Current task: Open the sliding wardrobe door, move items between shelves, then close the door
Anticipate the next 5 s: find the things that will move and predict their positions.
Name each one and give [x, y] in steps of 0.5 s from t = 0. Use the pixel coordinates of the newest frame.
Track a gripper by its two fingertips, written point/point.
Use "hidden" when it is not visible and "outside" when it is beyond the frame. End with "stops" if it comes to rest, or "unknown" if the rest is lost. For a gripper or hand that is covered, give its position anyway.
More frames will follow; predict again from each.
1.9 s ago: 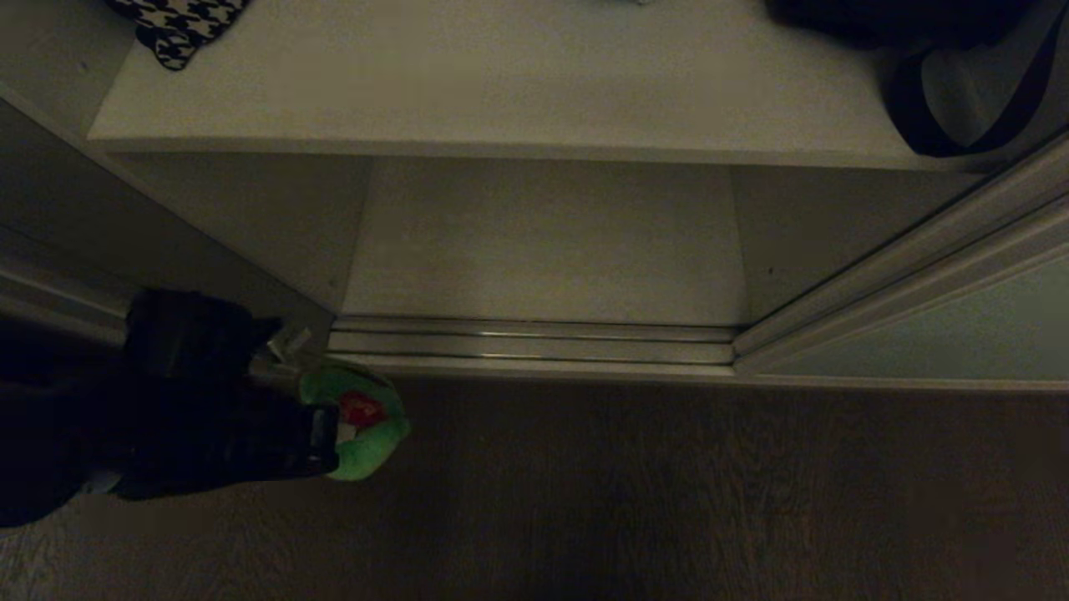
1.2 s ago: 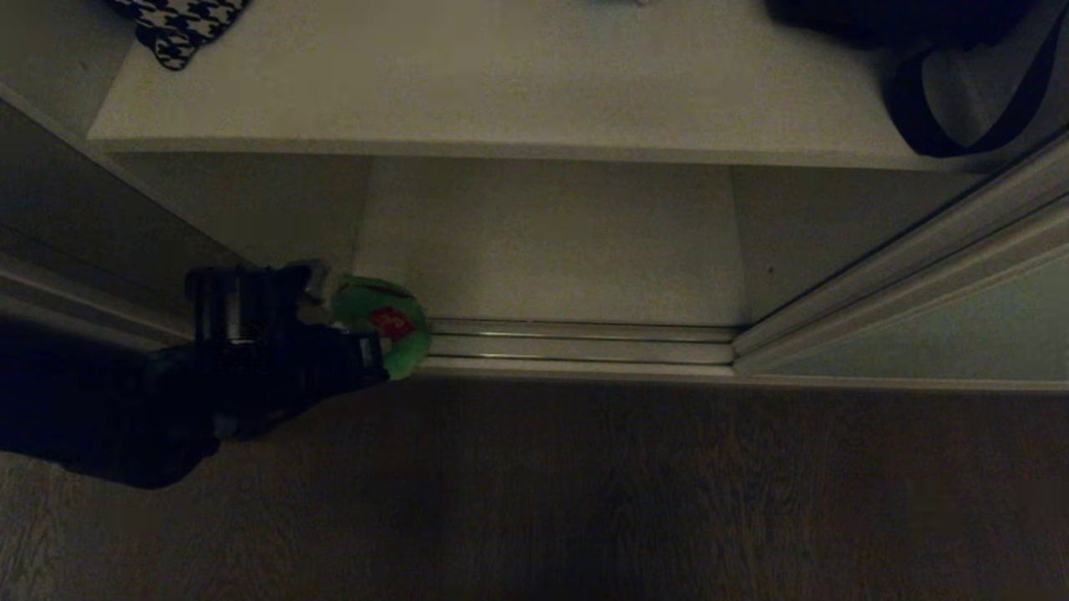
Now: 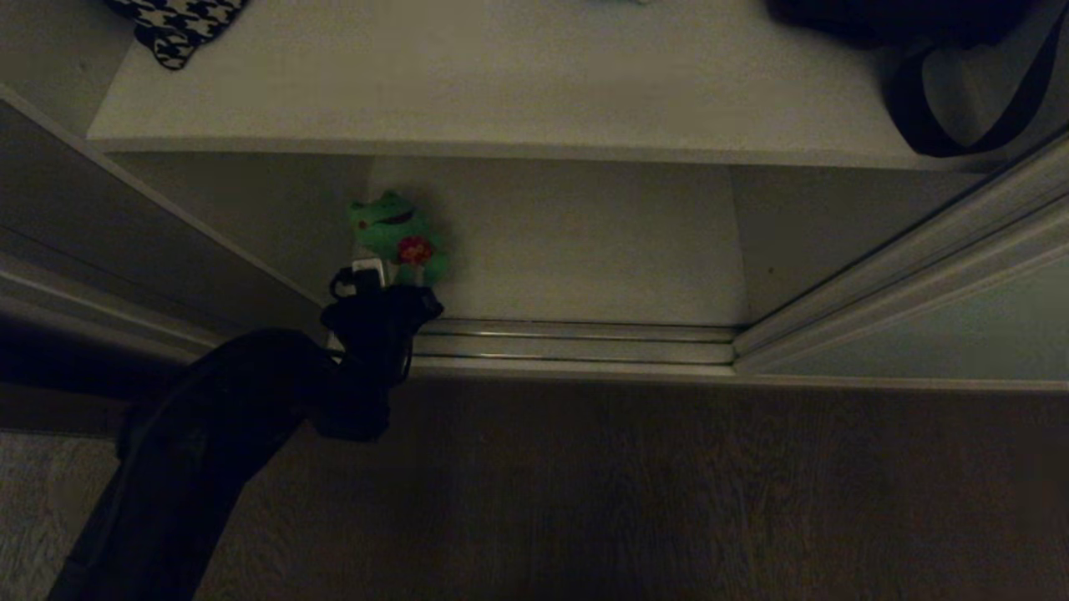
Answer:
robot's left gripper: [400, 265]/[406, 265] [397, 279]/[403, 278] [396, 275]/[403, 275] [384, 270]/[420, 265] [374, 279]/[424, 272] [367, 275]/[409, 272] [364, 351]/[365, 351] [237, 377]/[239, 377] [21, 568]/[23, 569] outside outside

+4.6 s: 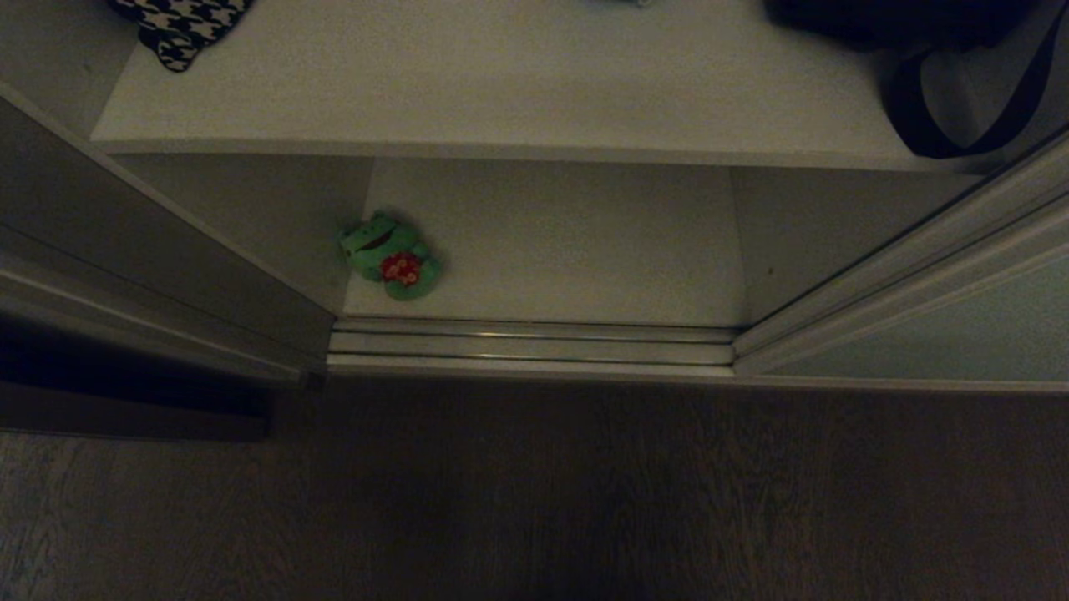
green frog plush with red flower: [391, 255] [393, 261] [404, 287] [415, 315] [423, 338] [426, 347] [422, 365] [418, 386] stops
blue plush with pink shirt: hidden [613, 3] [585, 27] [575, 80] [572, 124] [571, 140] [574, 157] [577, 176] stops
robot's left gripper: outside outside outside outside outside outside outside outside outside outside [321, 14]/[323, 13]

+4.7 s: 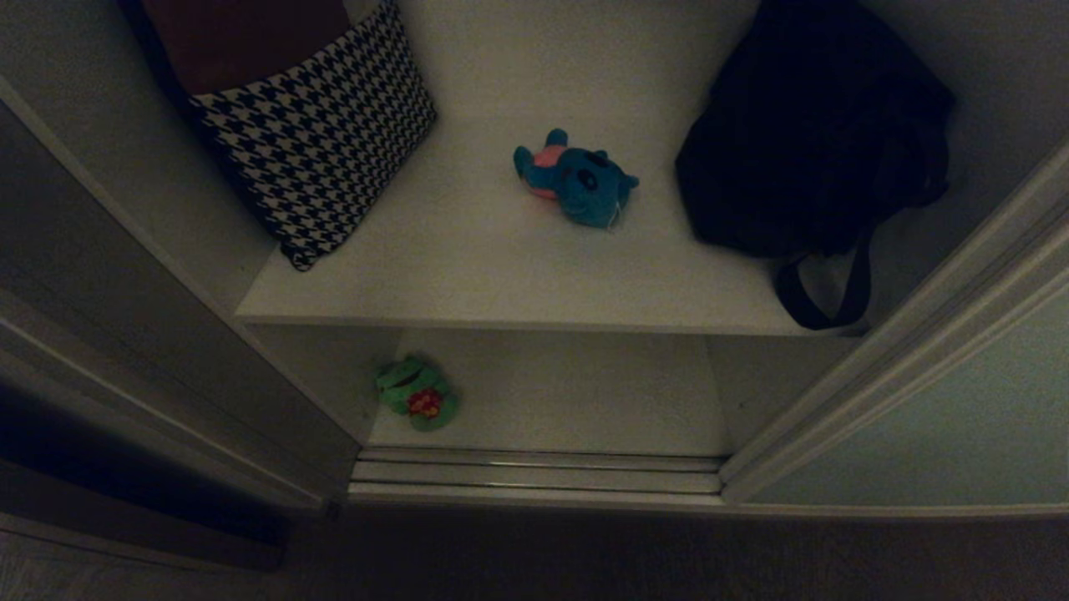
robot's left gripper: outside [414, 79]/[416, 79] [507, 185]/[528, 177] [509, 204]/[561, 183] [535, 201]/[600, 177] [542, 208]/[607, 187] [554, 208]/[601, 196] [571, 208]/[572, 208] [548, 198]/[549, 198] [547, 185]/[548, 185] [541, 147]/[544, 146]

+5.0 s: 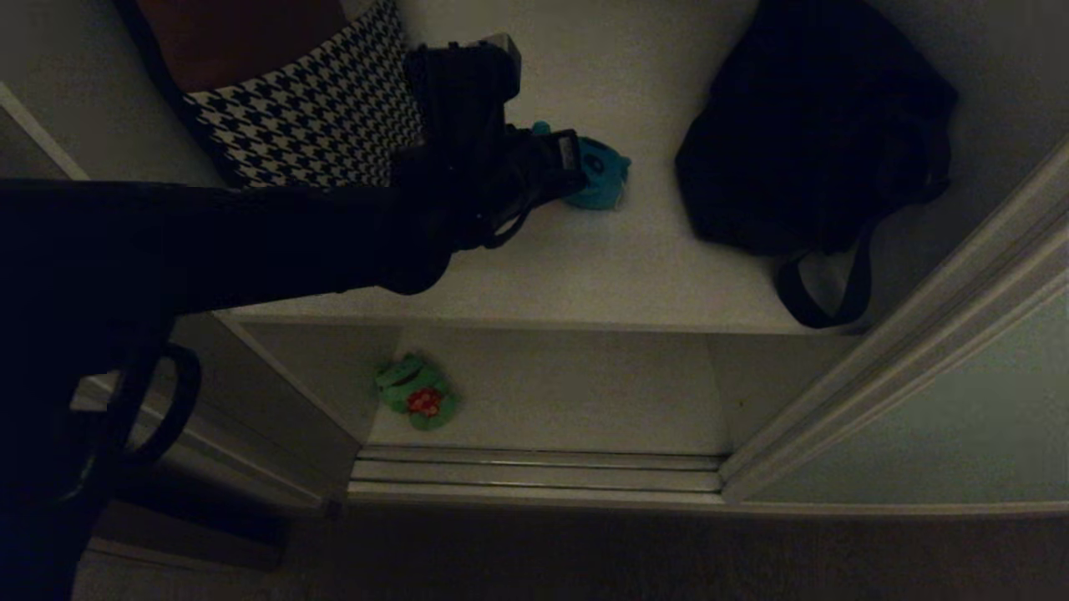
green frog plush with red flower: [416, 392] [416, 392] [416, 392] [415, 396] [412, 414] [409, 427] stops
blue plush with pink shirt: [571, 170] [571, 170] [571, 170] [572, 174] [575, 190] [578, 202] [581, 200] [581, 200] [582, 199] [581, 184] [528, 146]
robot's left gripper: [541, 147]/[544, 146] [532, 161]/[583, 158] [531, 188]/[600, 192] [521, 192]/[597, 199] [513, 195]/[592, 201] [522, 207]/[600, 200] [538, 216]/[611, 199] [541, 219]/[612, 202] [550, 212]/[599, 200] [573, 205]/[578, 204] [544, 176]/[549, 175]

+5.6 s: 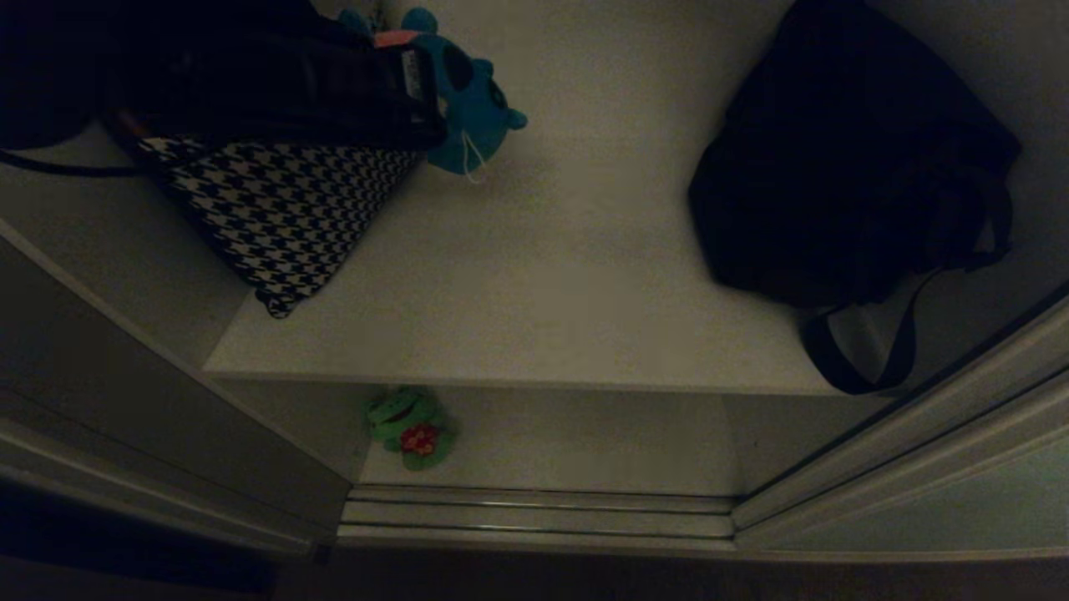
green frog plush with red flower: [409, 427] [409, 427] [409, 427] [409, 427] [410, 426] [415, 409] [423, 366] [423, 345] [421, 327] [412, 300] [401, 270]
blue plush with pink shirt: [434, 95] [267, 148] [50, 250] [66, 454] [75, 572] [75, 564] [72, 564] stops
robot's left gripper: [417, 106]/[424, 106] [230, 152]/[238, 152] outside outside outside outside stops

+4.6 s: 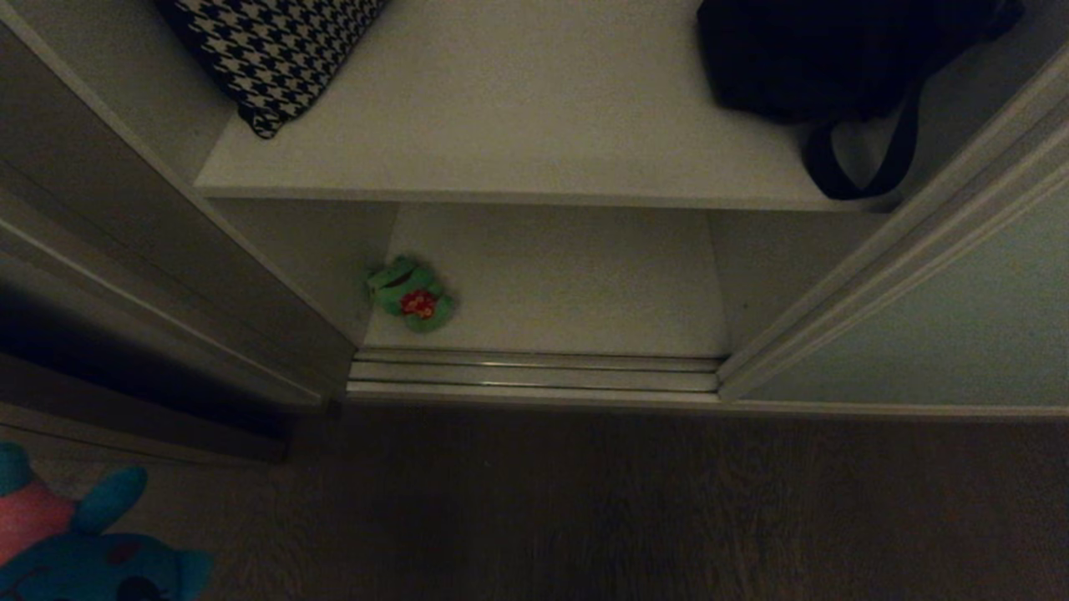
green frog plush with red flower: [409, 294] [399, 265] [394, 257] stops
blue plush with pink shirt: [67, 564] [66, 568] [46, 568] [45, 566] [86, 574] [128, 591] [224, 540] [328, 477] [414, 386] [451, 295] [461, 254]
robot's left gripper: outside outside outside outside outside outside outside [295, 506]/[299, 509] [388, 410]/[392, 412] [434, 313]/[438, 314] [444, 256]/[447, 256]

